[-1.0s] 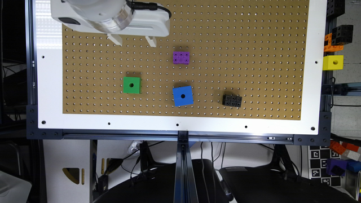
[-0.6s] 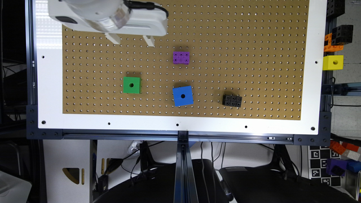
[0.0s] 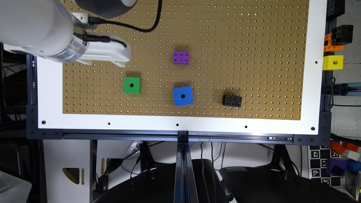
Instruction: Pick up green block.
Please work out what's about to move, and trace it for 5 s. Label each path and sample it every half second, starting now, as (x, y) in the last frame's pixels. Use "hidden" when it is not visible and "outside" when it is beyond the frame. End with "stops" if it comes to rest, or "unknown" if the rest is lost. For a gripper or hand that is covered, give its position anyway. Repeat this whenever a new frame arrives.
gripper: (103, 61) (102, 64) (108, 69) (114, 82) (122, 82) (128, 84) (132, 85) (132, 87) (133, 87) (130, 87) (124, 85)

